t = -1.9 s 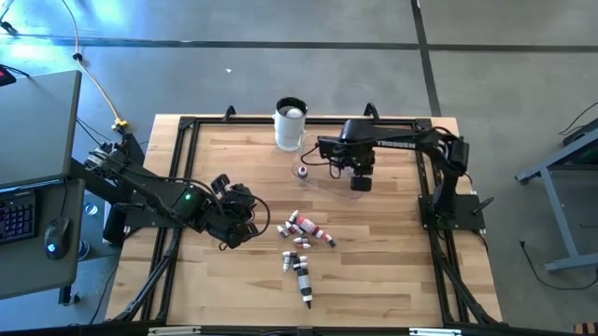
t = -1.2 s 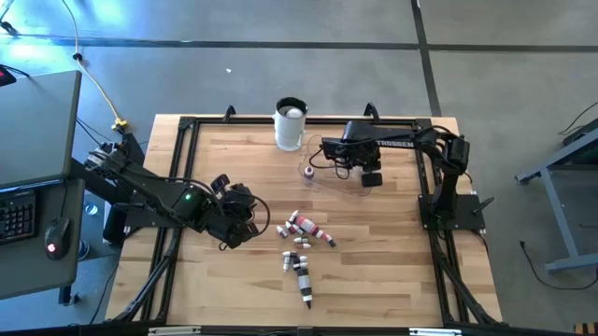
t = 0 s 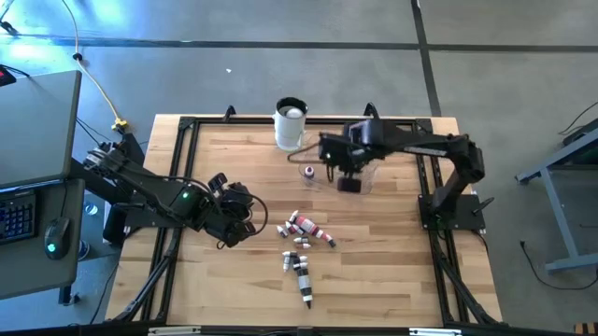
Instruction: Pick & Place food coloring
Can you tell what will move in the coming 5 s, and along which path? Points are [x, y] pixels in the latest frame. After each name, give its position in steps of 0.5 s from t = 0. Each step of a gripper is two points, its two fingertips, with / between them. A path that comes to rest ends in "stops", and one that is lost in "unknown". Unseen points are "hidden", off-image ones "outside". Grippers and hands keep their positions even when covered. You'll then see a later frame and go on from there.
large red food coloring bottle: [310, 228] [310, 228] [310, 228] [310, 228] [310, 228] [310, 228] [310, 228] [308, 227] [306, 221] [315, 194] hidden
robot's left gripper: [250, 197]/[252, 202] [237, 192]/[239, 197] stops
robot's right gripper: [343, 165]/[344, 164] [328, 223]/[328, 221] [318, 238]/[318, 237] [322, 238]/[324, 230] [327, 238]/[328, 230] [320, 244]/[321, 236] [320, 240]/[322, 232] [321, 236]/[322, 231] [320, 231]/[321, 229] [331, 201]/[331, 199] [357, 179]/[357, 177]

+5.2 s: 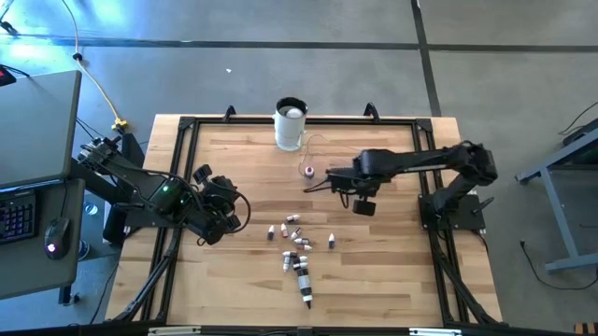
robot's left gripper: [238, 188]/[240, 193] [238, 188]/[240, 193] [238, 188]/[240, 193] [238, 189]/[240, 193] [238, 189]/[240, 193] [237, 189]/[240, 193] [238, 189]/[240, 193] [237, 190]/[240, 195] [239, 195]/[241, 200] [277, 249]/[275, 255] [289, 271]/[285, 274]
robot's right gripper: [367, 186]/[367, 184] [369, 184]/[368, 182] [371, 183]/[370, 180] [367, 181]/[366, 178] [365, 180]/[364, 177] [364, 181]/[363, 176] [375, 177]/[373, 169] [333, 191]/[333, 183] [316, 261]/[313, 253] [341, 253]/[339, 244] [341, 256]/[341, 247]

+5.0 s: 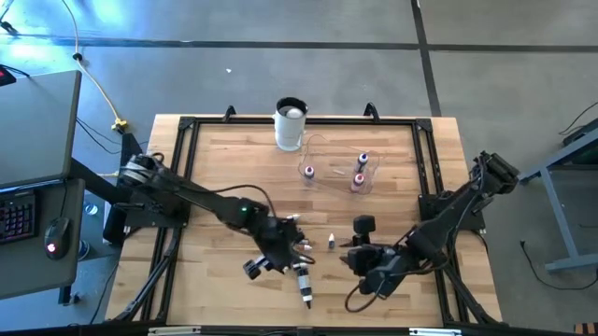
large black food coloring bottle: [305, 287] [305, 287] [305, 287] [305, 287] [306, 286] [310, 285] [311, 284] [319, 283] [336, 260] [354, 238] [361, 226]
robot's left gripper: [289, 271]/[285, 274] [299, 273]/[296, 276] [314, 277]/[311, 281] [314, 281]/[310, 285] [314, 279]/[304, 287] [309, 276]/[300, 284] [310, 276]/[303, 282] [316, 277]/[312, 284] [342, 257]/[338, 265] [356, 233]/[354, 242] [358, 223]/[356, 233]
robot's right gripper: [341, 256]/[341, 247] [342, 259]/[341, 250] [344, 261]/[342, 252] [344, 261]/[342, 252] [344, 261]/[342, 251] [344, 261]/[342, 251] [344, 261]/[342, 251] [340, 252]/[339, 243] [350, 229]/[351, 219] [377, 228]/[380, 218] [376, 230]/[381, 221]

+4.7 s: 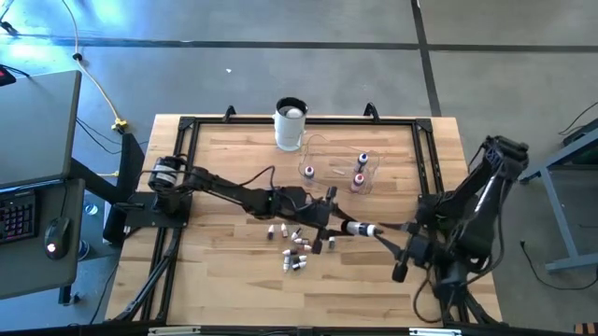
large black food coloring bottle: [361, 229] [362, 225] [362, 225] [361, 226] [360, 228] [359, 231] [358, 231] [357, 231] [358, 228] [358, 228] [366, 215]
robot's left gripper: [357, 226]/[355, 236] [358, 223]/[356, 233] [359, 222]/[357, 232] [360, 224]/[358, 234] [360, 225]/[357, 235] [359, 227]/[356, 237] [359, 227]/[356, 237] [359, 227]/[356, 238] [360, 222]/[357, 233] [360, 224]/[356, 239] [361, 202]/[361, 217]
robot's right gripper: [375, 233]/[379, 223] [376, 229]/[381, 220] [376, 229]/[380, 222] [372, 238]/[375, 231] [365, 235]/[369, 225] [369, 239]/[373, 228] [364, 241]/[367, 230] [365, 236]/[366, 233] [365, 230]/[366, 227] [364, 230]/[365, 227] [368, 216]/[370, 214]

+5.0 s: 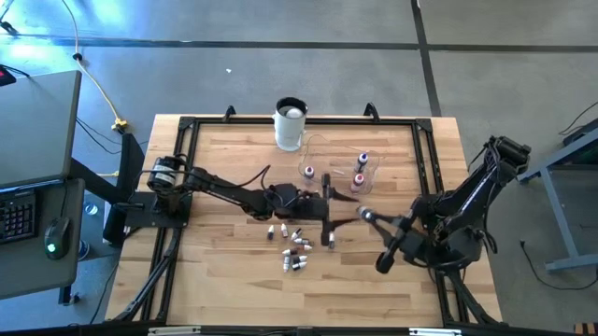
large black food coloring bottle: [366, 215] [368, 199] [351, 176] [324, 152] [318, 158] [313, 163] stops
robot's left gripper: [361, 202]/[361, 217] [345, 200]/[349, 215] [275, 201]/[282, 217] [267, 212]/[273, 228] [266, 212]/[272, 227] [266, 212]/[272, 227] [266, 212]/[272, 227] [266, 211]/[271, 227] [241, 211]/[244, 226] [254, 224]/[256, 236] [264, 215]/[267, 226]
robot's right gripper: [368, 216]/[370, 214] [369, 207]/[371, 205] [346, 169]/[348, 167] [319, 144]/[321, 143] [309, 151]/[311, 150] [307, 157]/[310, 154] [305, 156]/[308, 152] [306, 155]/[310, 149] [317, 229]/[317, 219] [323, 248]/[324, 240] [331, 243]/[335, 238]

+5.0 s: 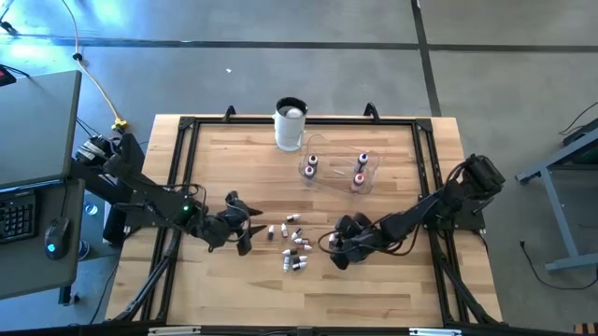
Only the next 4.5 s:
small dark bottle with white cap: [331, 242] [331, 242] [330, 242] [322, 209] [333, 164] [329, 169] stops
robot's left gripper: [264, 215]/[267, 226] [264, 217]/[267, 228] [264, 217]/[267, 228] [264, 217]/[267, 228] [264, 216]/[267, 228] [264, 217]/[267, 228] [264, 220]/[267, 232] [263, 223]/[269, 231] [267, 228]/[273, 235] [268, 228]/[274, 235]
robot's right gripper: [331, 243]/[335, 238] [329, 244]/[333, 239] [328, 244]/[330, 241] [314, 204]/[316, 200] [331, 166]/[334, 163] [329, 169]/[334, 161] [311, 197]/[313, 188] [314, 237]/[315, 228] [310, 230]/[312, 221] [306, 227]/[307, 218]

